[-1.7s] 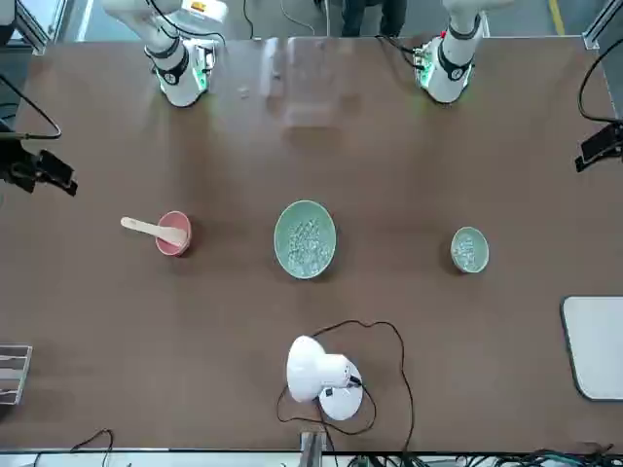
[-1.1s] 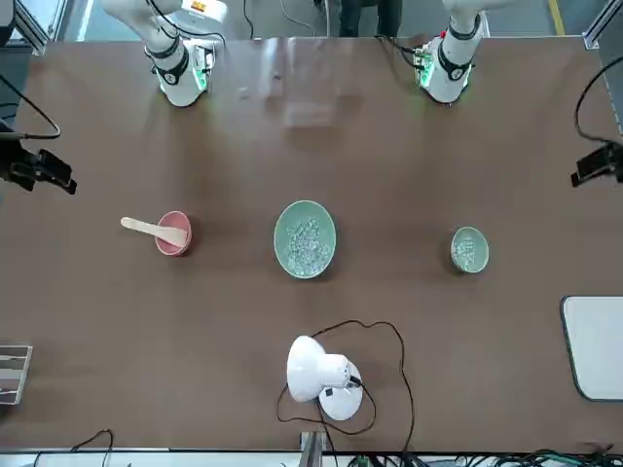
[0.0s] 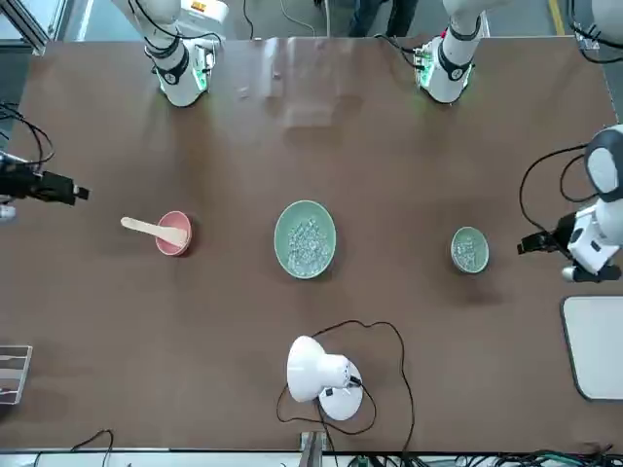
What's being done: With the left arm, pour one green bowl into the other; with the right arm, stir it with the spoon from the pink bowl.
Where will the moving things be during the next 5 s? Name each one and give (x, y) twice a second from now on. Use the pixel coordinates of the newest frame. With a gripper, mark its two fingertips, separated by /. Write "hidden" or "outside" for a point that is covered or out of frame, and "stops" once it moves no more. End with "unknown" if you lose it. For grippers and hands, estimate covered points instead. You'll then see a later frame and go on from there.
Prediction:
small green bowl: (469, 250) (469, 250) (470, 250) (475, 249) (479, 248) (479, 246) (435, 240) (389, 229) (367, 234) (359, 247) (351, 238)
left gripper: (88, 196)/(74, 197) (101, 203)/(93, 208) (113, 210)/(110, 219) (123, 217)/(120, 225) (132, 223)/(129, 232) (135, 224)/(133, 231) (139, 224)/(136, 231) (136, 220)/(133, 227) stops
right gripper: (518, 250)/(524, 242) (495, 253)/(500, 246) (477, 255)/(482, 248) (484, 252)/(489, 245) (491, 249)/(495, 242) (490, 242)/(495, 236) (440, 230)/(447, 226) (389, 220)/(395, 213) (370, 224)/(377, 218) (363, 226)/(372, 224) (352, 217)/(360, 214)

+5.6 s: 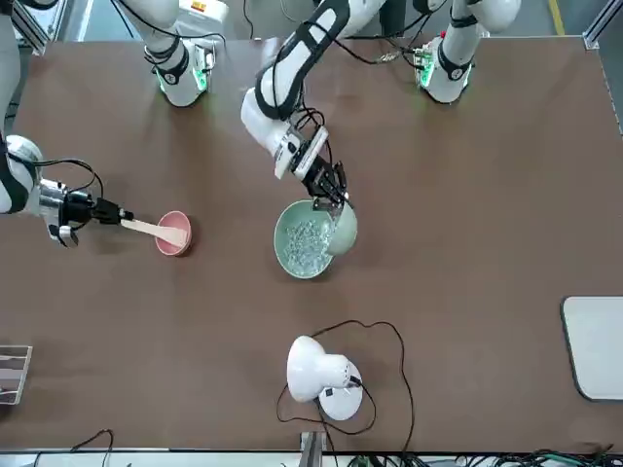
small green bowl: (340, 228) (343, 223) (347, 219) (344, 214) (350, 214) (365, 219) (382, 225) (421, 234) (468, 245) (472, 250) (464, 253)
wooden spoon: (156, 232) (156, 232) (156, 232) (156, 232) (155, 232) (149, 231) (142, 230) (144, 225) (190, 231) (234, 228) (275, 222)
left gripper: (133, 216)/(130, 223) (134, 217)/(131, 223) (134, 218)/(131, 224) (134, 219)/(131, 225) (134, 220)/(131, 226) (126, 220)/(123, 225) (118, 218)/(115, 223) (118, 212)/(115, 217) (172, 214)/(168, 220) (224, 211)/(219, 215) (272, 205)/(267, 207)
right gripper: (339, 205)/(347, 201) (341, 201)/(349, 196) (343, 197)/(352, 191) (340, 192)/(350, 186) (344, 192)/(353, 186) (363, 201)/(371, 196) (384, 214)/(391, 208) (420, 225)/(426, 218) (471, 238)/(478, 232) (477, 245)/(484, 239) (471, 249)/(478, 243)

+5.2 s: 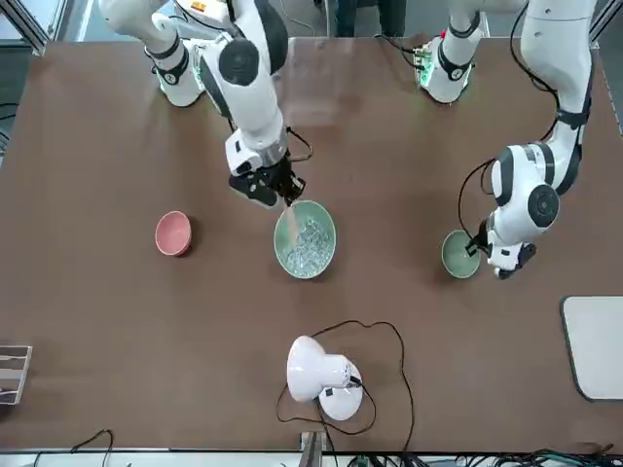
wooden spoon: (291, 220) (294, 226) (297, 232) (297, 237) (297, 242) (300, 241) (306, 231) (306, 234) (302, 240) (296, 235) (295, 230)
left gripper: (291, 203)/(286, 204) (295, 211)/(290, 212) (299, 219)/(293, 220) (299, 225)/(293, 225) (299, 230)/(293, 231) (302, 229)/(296, 230) (309, 218)/(303, 219) (309, 222)/(303, 223) (304, 230)/(298, 231) (299, 224)/(293, 225) (298, 218)/(292, 219)
right gripper: (468, 251)/(475, 245) (487, 252)/(494, 252) (506, 254)/(512, 259) (520, 234)/(542, 236) (535, 214)/(572, 212) (543, 202)/(589, 198) (542, 202)/(588, 198) (544, 201)/(590, 197) (546, 200)/(594, 197) (553, 200)/(601, 196) (553, 199)/(601, 195)

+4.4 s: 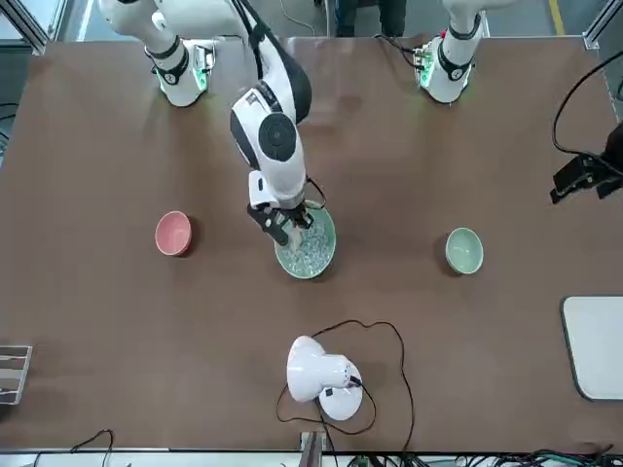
wooden spoon: (296, 235) (295, 232) (296, 223) (282, 213) (228, 227) (188, 232) (165, 231) (150, 228) (148, 224) (147, 214) (154, 217)
left gripper: (299, 225)/(293, 226) (298, 220)/(292, 221) (298, 209)/(291, 210) (283, 200)/(276, 202) (223, 213)/(219, 218) (178, 218)/(175, 225) (150, 218)/(147, 225) (130, 216)/(128, 222) (127, 210)/(125, 216) (126, 200)/(124, 206) (131, 202)/(129, 208)

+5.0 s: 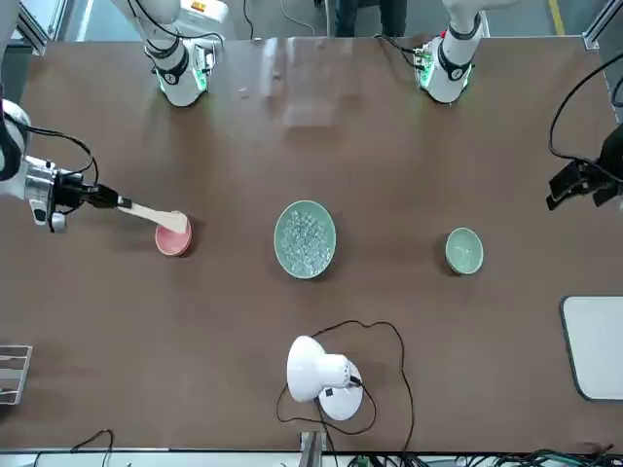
wooden spoon: (154, 217) (154, 220) (154, 224) (155, 228) stops
left gripper: (131, 202)/(129, 208) (132, 206)/(130, 212) (133, 210)/(130, 215) (133, 212)/(131, 218) (133, 215)/(130, 221) (131, 218)/(127, 227) (126, 224)/(121, 235) (115, 227)/(105, 235) (101, 230)/(83, 236) (93, 229)/(66, 234) (94, 205)/(57, 209)

